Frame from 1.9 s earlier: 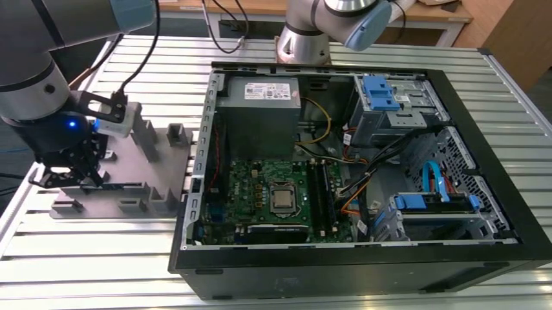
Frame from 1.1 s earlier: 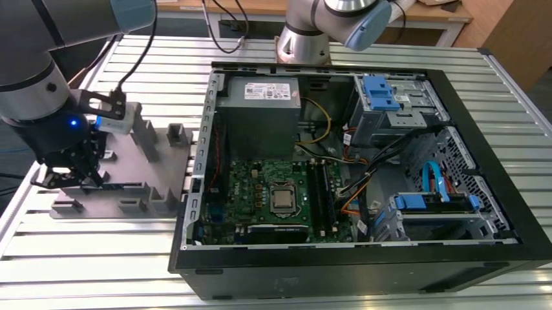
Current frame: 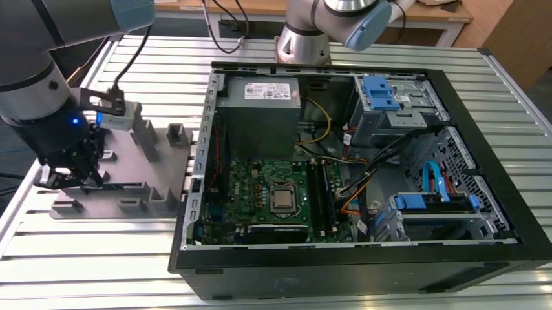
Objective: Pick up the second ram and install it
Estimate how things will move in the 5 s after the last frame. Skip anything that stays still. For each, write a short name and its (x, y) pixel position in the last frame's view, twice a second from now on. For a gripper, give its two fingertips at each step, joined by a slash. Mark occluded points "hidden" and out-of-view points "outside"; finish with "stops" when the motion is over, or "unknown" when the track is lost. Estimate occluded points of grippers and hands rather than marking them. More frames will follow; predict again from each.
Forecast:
gripper: (96, 185)/(96, 185) (96, 185)/(96, 185) (97, 184)/(97, 184) (99, 179)/(99, 179) (99, 180)/(98, 180) (99, 180)/(99, 180) (101, 180)/(101, 180) (102, 180)/(102, 181) stops

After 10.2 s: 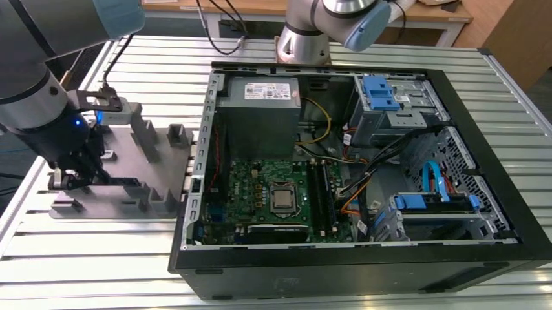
RAM stick: (99, 182) (97, 179) (96, 176) (94, 174) (93, 173) (92, 171) (91, 170) (90, 168) (88, 165) (87, 163) (85, 160)
gripper: (102, 180)/(101, 182) (100, 178)/(99, 180) (98, 176)/(97, 178) (97, 174)/(96, 176) (95, 172)/(94, 174) (94, 170)/(93, 172) (93, 169)/(92, 171) (92, 168)/(91, 170) (90, 166)/(89, 168) (88, 163)/(87, 165) (86, 160)/(85, 162)

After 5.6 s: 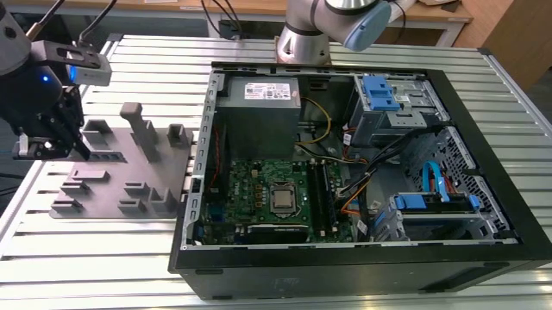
RAM stick: (83, 157) (80, 153) (78, 149) (76, 146) (74, 144) (72, 141) (70, 138) (67, 135) (63, 131) (58, 125) (51, 117)
gripper: (82, 156)/(81, 158) (80, 152)/(79, 154) (78, 150)/(77, 152) (76, 147)/(75, 149) (74, 144)/(73, 146) (72, 141)/(71, 143) (70, 139)/(69, 141) (68, 136)/(67, 138) (64, 131)/(63, 133) (59, 124)/(58, 127) (54, 118)/(52, 120)

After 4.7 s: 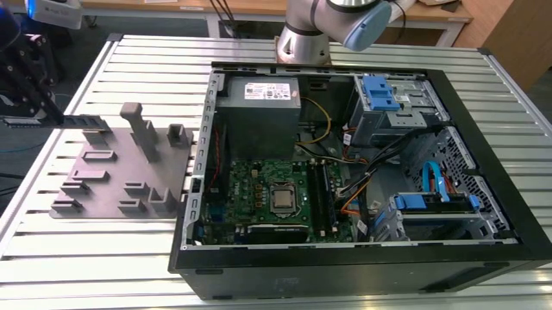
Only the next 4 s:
RAM stick: (56, 122) (48, 114) (41, 106) (35, 99) (30, 91) (25, 84) (25, 83) (34, 83) (52, 83)
gripper: (57, 122)/(56, 124) (51, 114)/(50, 116) (44, 106)/(43, 108) (39, 99)/(37, 101) (33, 91)/(31, 93) (27, 84)/(26, 87) (28, 84)/(26, 86) (40, 84)/(39, 86) (61, 85)/(59, 87)

